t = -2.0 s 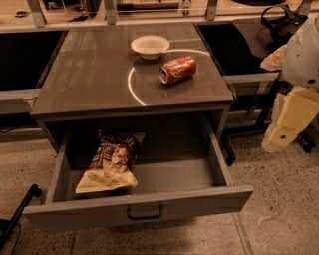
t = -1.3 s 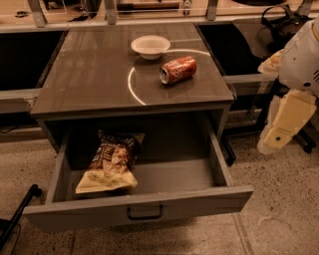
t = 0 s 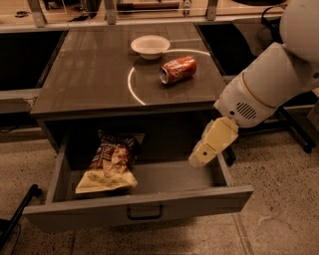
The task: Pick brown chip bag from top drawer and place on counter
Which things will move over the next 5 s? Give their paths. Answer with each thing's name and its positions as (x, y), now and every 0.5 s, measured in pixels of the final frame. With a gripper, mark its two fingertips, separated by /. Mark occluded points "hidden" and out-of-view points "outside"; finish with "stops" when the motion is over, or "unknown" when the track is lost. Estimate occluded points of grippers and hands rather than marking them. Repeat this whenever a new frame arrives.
robot gripper: (194, 163)/(217, 106) (182, 168)/(209, 115) (170, 173)/(201, 124) (160, 177)/(194, 133) (153, 179)/(186, 141) (142, 179)/(175, 147) (130, 177)/(163, 148) (120, 174)/(154, 148) (108, 174)/(144, 148) (100, 175)/(134, 150) (95, 176)/(127, 154)

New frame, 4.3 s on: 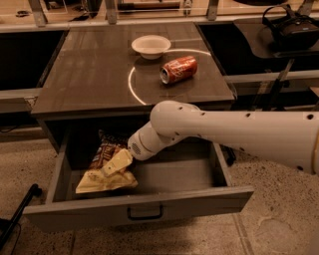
brown chip bag: (111, 163) (111, 163) (110, 164) (109, 163) (115, 156) (123, 151) (128, 150) (128, 150) (128, 134) (128, 124) (121, 114)
robot gripper: (102, 174)/(137, 149) (96, 175)/(129, 152) (93, 177)/(123, 156) (100, 174)/(112, 167) (110, 166)/(116, 162) (118, 159)/(124, 155) (124, 157)/(130, 153) (123, 159)/(130, 154) (123, 145)/(131, 141) (124, 136)/(132, 131) (117, 126)/(125, 121)

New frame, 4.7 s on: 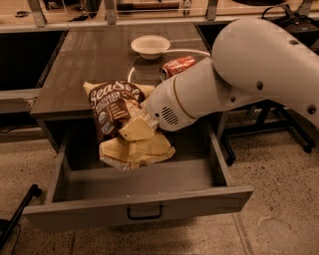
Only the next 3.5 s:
brown chip bag: (129, 124) (118, 109) (107, 90) (97, 73) (93, 69) (92, 71) (91, 76) (90, 80)
robot gripper: (125, 136)/(133, 131) (114, 120)/(122, 115) (102, 100)/(110, 96) (92, 82)/(99, 79) (86, 76)/(94, 73) (85, 76)/(93, 74) (80, 78)/(99, 72) (77, 79)/(110, 67)

